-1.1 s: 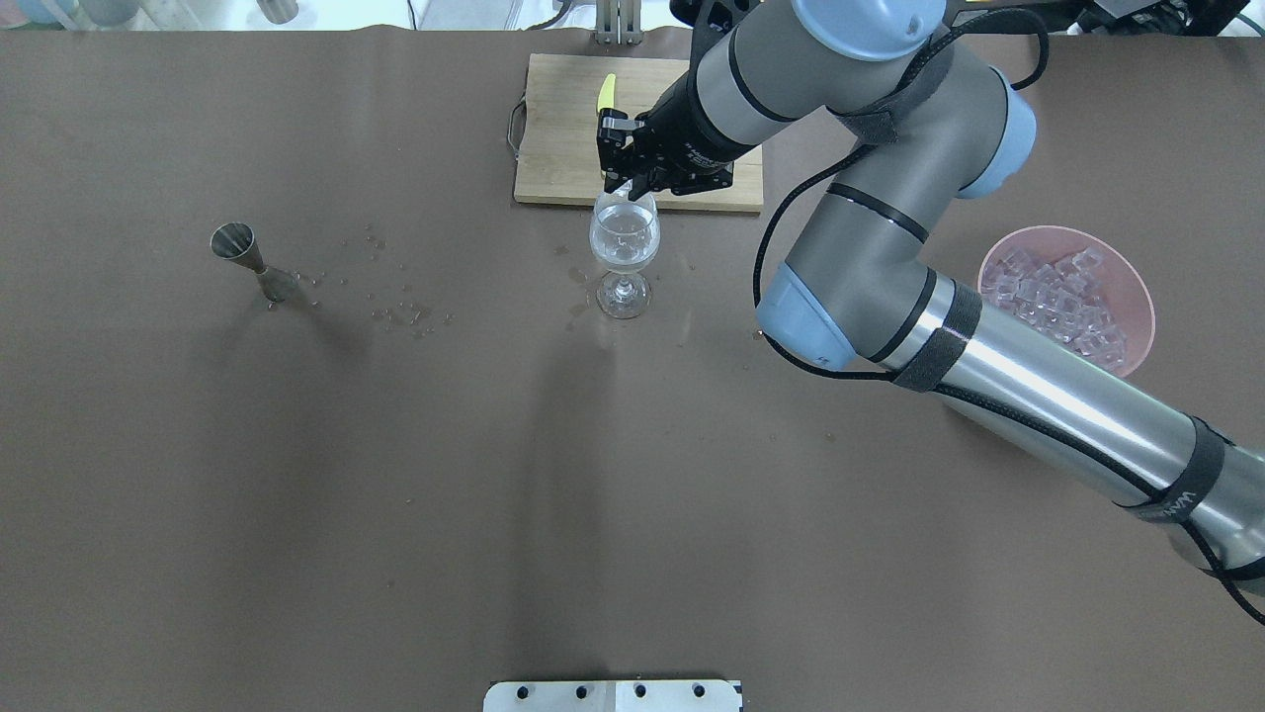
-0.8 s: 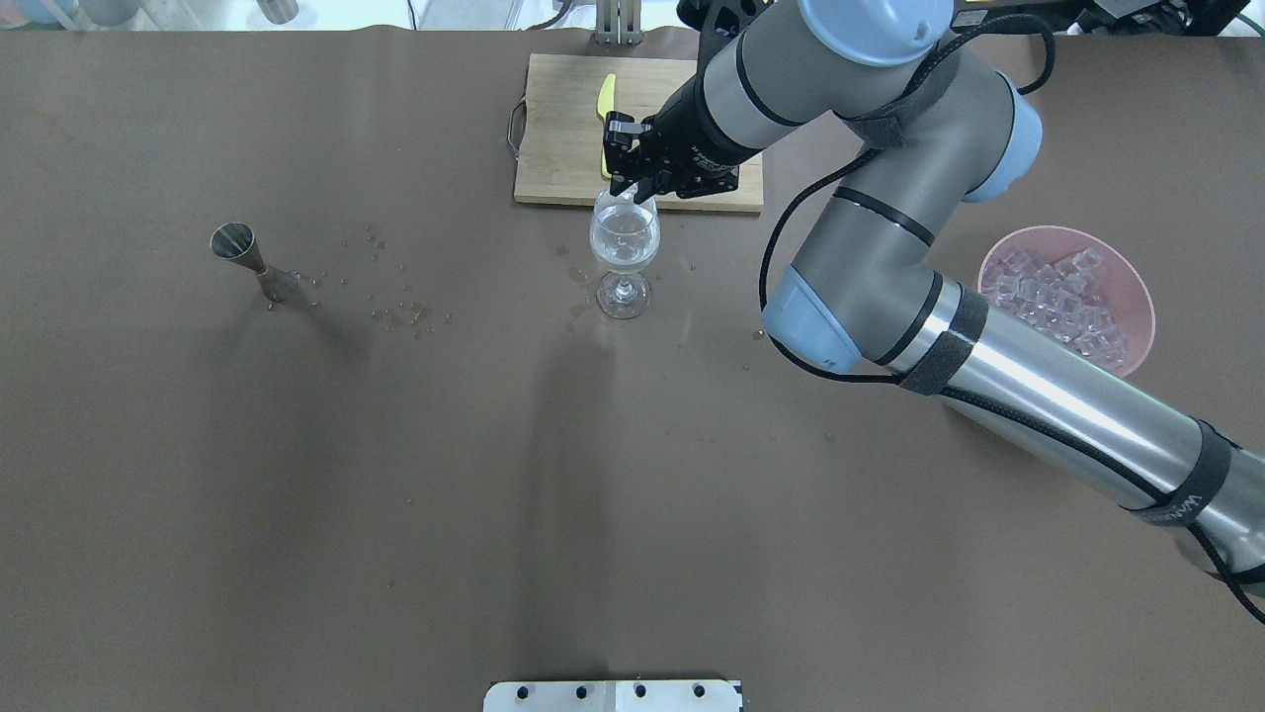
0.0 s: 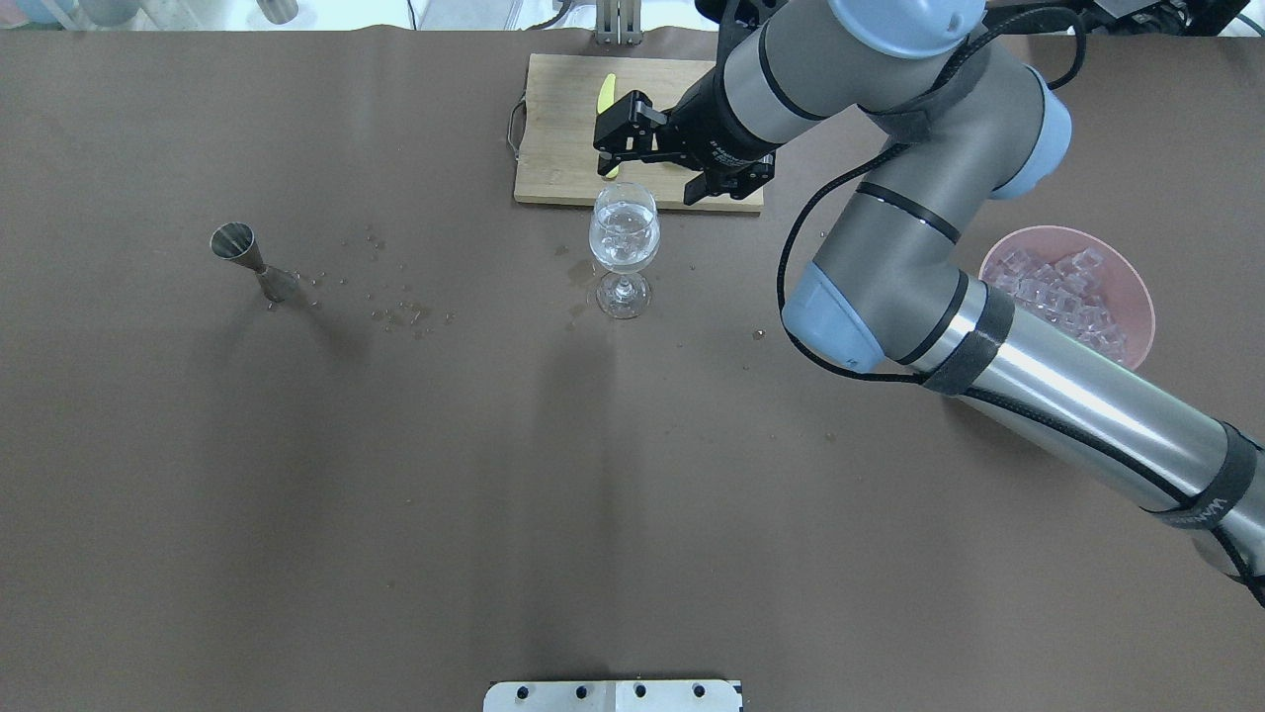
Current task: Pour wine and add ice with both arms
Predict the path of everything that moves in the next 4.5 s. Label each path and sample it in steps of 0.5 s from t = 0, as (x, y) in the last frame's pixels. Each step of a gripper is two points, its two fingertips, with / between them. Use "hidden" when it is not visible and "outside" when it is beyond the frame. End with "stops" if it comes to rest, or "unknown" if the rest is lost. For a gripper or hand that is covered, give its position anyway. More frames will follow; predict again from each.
robot's right gripper: (609, 165)/(685, 191) (749, 133)/(830, 148) (993, 137)/(1080, 124) (1253, 167)/outside outside outside outside stops

